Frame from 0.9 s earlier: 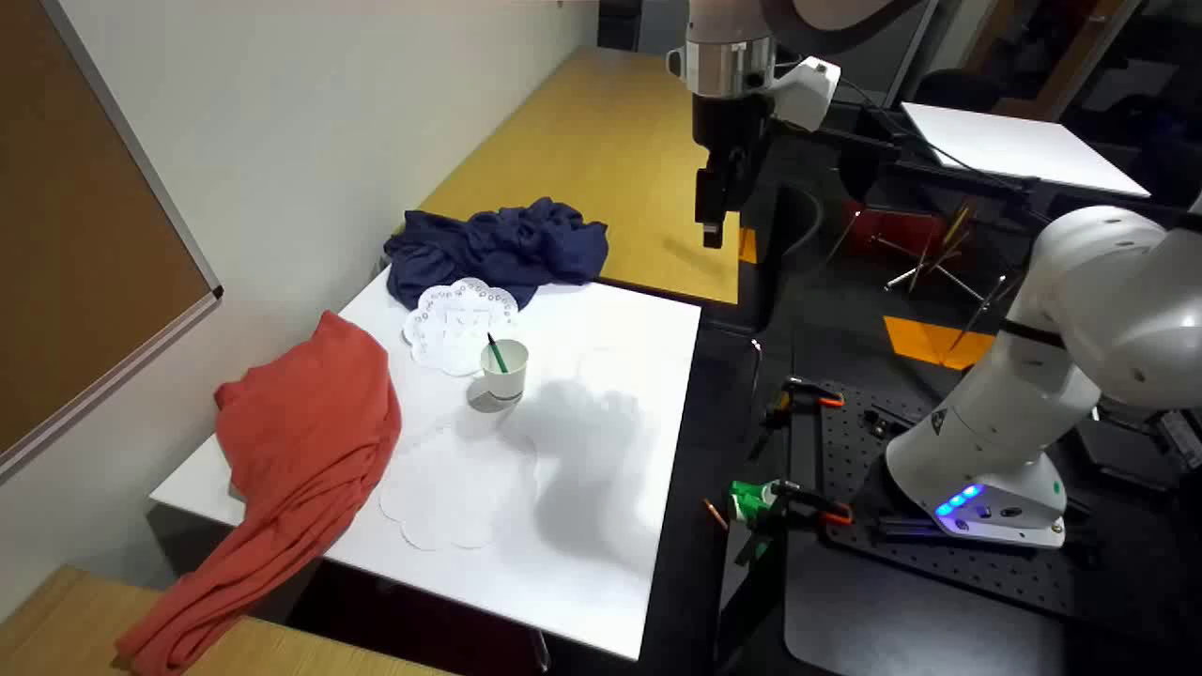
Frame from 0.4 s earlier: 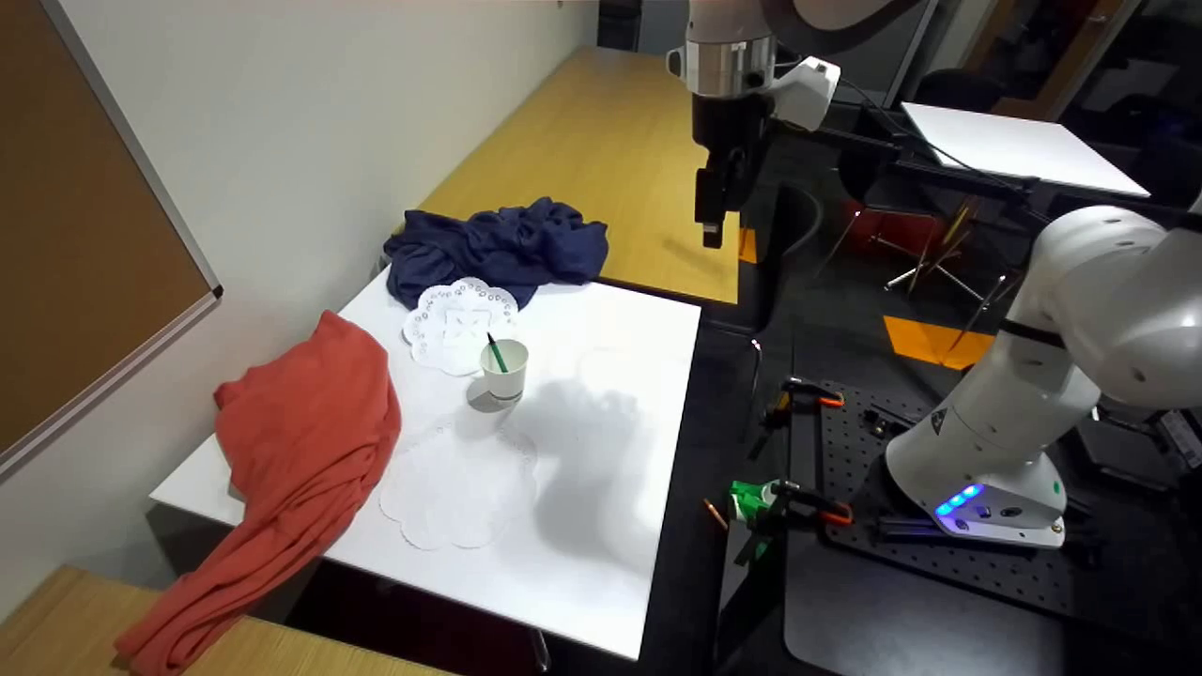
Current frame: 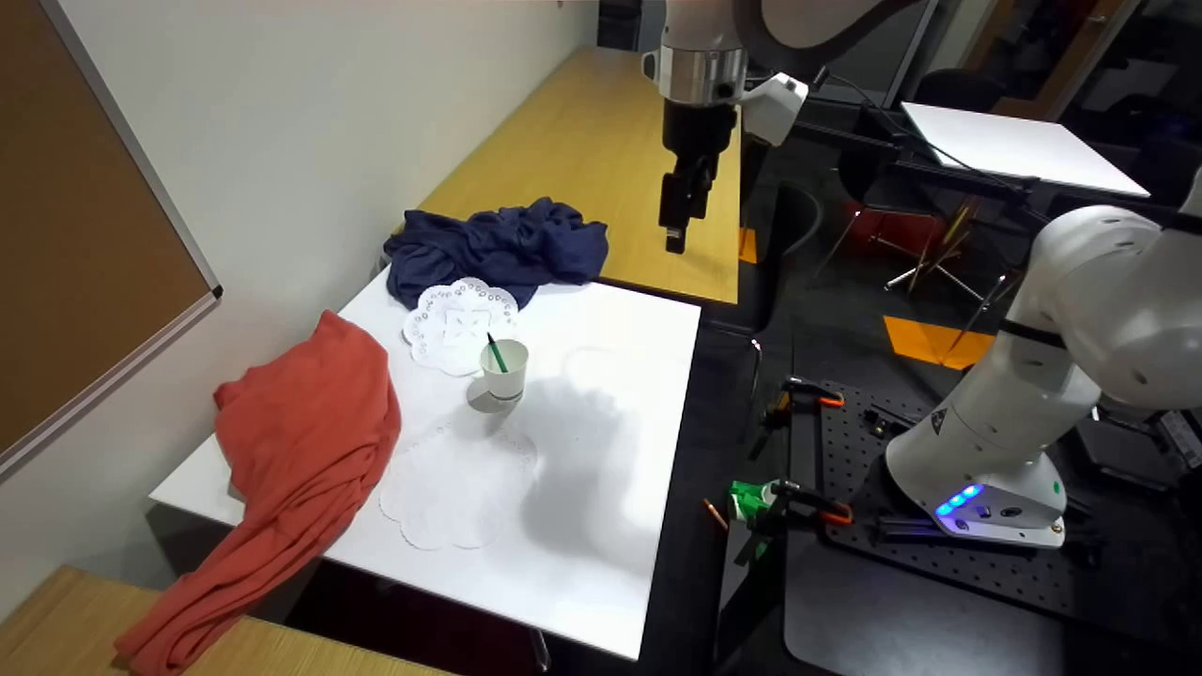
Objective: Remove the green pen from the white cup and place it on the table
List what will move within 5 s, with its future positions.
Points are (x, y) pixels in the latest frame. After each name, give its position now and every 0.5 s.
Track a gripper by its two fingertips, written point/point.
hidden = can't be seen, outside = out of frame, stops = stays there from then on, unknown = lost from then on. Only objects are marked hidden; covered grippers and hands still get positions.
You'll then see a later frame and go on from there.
gripper: (694, 217)/(675, 249) (619, 246)/(588, 274) (569, 282)/(527, 307) (549, 316)/(506, 341) (532, 330)/(489, 352) (528, 331)/(487, 353) (514, 339)/(490, 352) (502, 349)/(499, 351) (510, 346)/(493, 355) (508, 348)/(493, 357) (501, 354)/(495, 357)

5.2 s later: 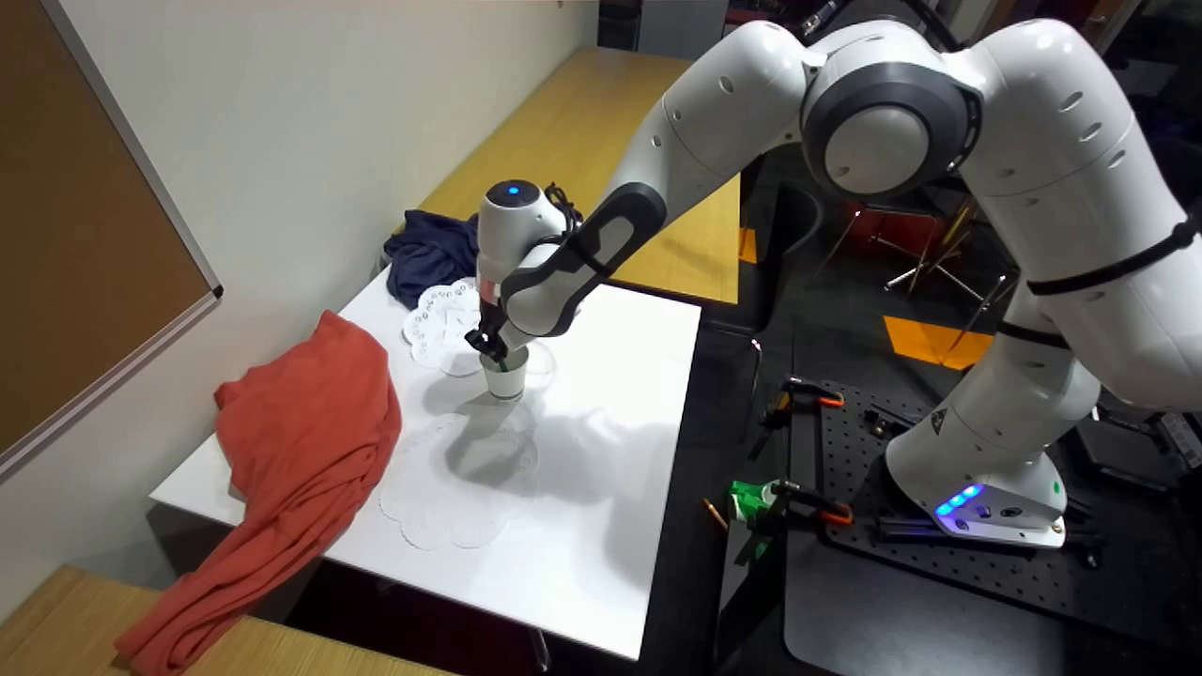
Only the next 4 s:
green pen: (501, 362) (498, 347) (520, 331) (545, 318) (570, 362) (588, 399) (589, 413) (591, 427) (592, 438)
gripper: (500, 354)/(495, 356) (493, 329)/(488, 332) (502, 289)/(496, 292) (537, 295)/(531, 298) (558, 341)/(553, 345) (578, 382)/(574, 387) (587, 401)/(581, 408) (582, 382)/(561, 409) (570, 360)/(540, 393)

